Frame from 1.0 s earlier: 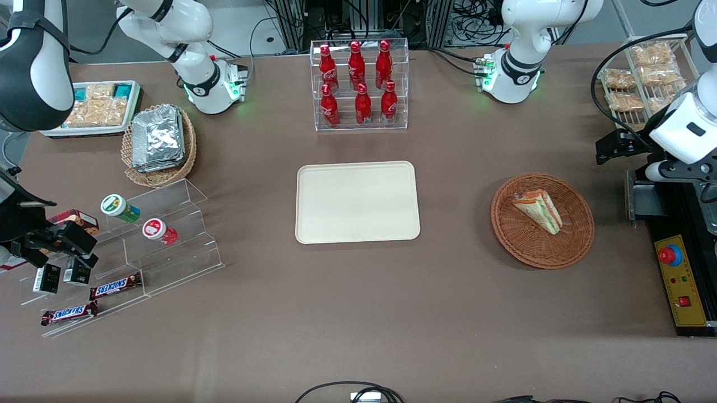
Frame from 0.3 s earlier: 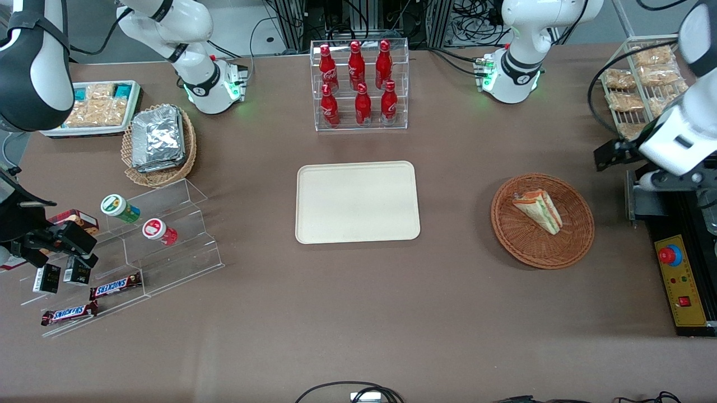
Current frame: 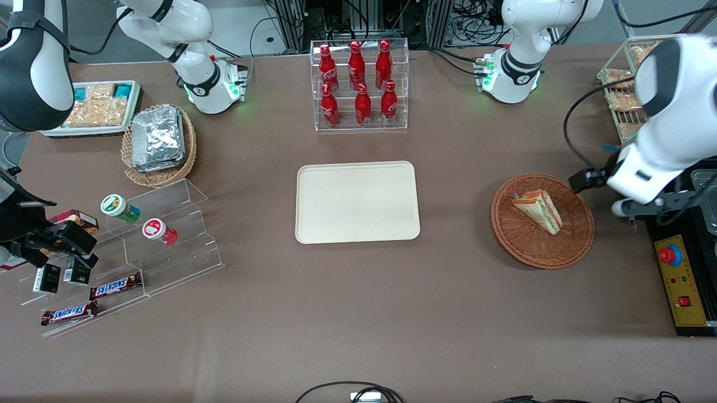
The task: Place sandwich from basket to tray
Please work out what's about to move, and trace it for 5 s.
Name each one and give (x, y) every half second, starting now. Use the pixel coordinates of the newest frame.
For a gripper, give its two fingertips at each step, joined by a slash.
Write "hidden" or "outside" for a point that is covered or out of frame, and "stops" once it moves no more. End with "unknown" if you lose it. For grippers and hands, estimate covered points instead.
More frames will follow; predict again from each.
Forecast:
wrapped triangular sandwich: (540, 210) (540, 210) (540, 210) (540, 210) (540, 210) (541, 210) (545, 210) (537, 214) (481, 215) (426, 204) (407, 197)
gripper: (576, 191)/(617, 184) (547, 207)/(579, 194) (536, 212)/(562, 196) (526, 212)/(550, 195) (523, 214)/(544, 197) (529, 210)/(538, 203) (540, 205)/(545, 201) (529, 205)/(535, 201) (468, 199)/(475, 197) (419, 189)/(425, 189) (395, 183)/(401, 183)

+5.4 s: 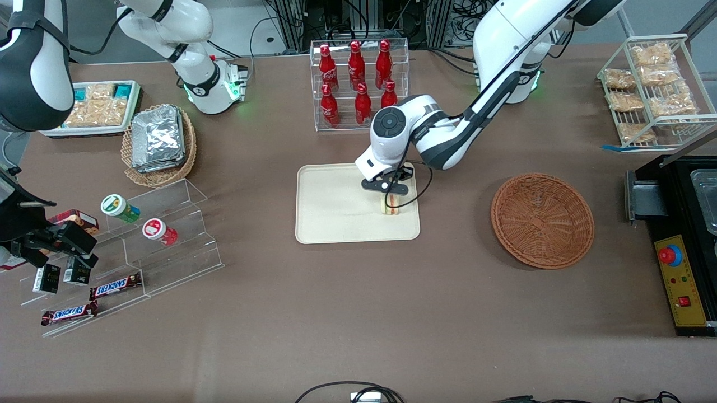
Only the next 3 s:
gripper: (386, 180)/(392, 181) (384, 178)/(390, 179) (374, 178)/(399, 181) (391, 200)/(423, 199) (447, 221)/(483, 210) (489, 226)/(526, 212) (551, 205)/(593, 195)

